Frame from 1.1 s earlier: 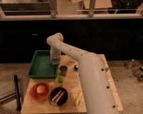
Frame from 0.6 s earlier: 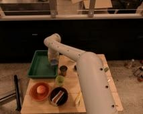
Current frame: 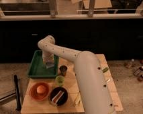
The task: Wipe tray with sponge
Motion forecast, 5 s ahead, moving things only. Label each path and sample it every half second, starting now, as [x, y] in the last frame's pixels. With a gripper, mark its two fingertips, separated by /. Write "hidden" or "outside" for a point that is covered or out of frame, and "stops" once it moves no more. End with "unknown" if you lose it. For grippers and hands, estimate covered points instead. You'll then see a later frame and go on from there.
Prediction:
blue sponge: [50, 65] [49, 67] [47, 70] [47, 69] [46, 68] [44, 70] [45, 71] [47, 70] [47, 68] [45, 70] [46, 71]
robot's right gripper: [49, 63]/[47, 63] [47, 66]/[46, 66] [47, 68]/[45, 68] [47, 68]/[45, 68] [46, 66]/[45, 66] [42, 67]/[41, 67] [44, 70]/[43, 70] [47, 68]/[46, 68] [47, 66]/[46, 66] [43, 67]/[42, 68] [44, 70]/[42, 70]

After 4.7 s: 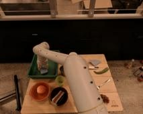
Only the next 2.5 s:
blue sponge: [44, 71] [47, 71] [47, 69] [46, 68] [44, 70] [45, 72]
robot's right gripper: [43, 69]/[41, 69] [45, 70]/[44, 70] [47, 67]/[46, 67] [45, 66]/[44, 66] [43, 69]/[41, 69] [44, 71]/[43, 71]

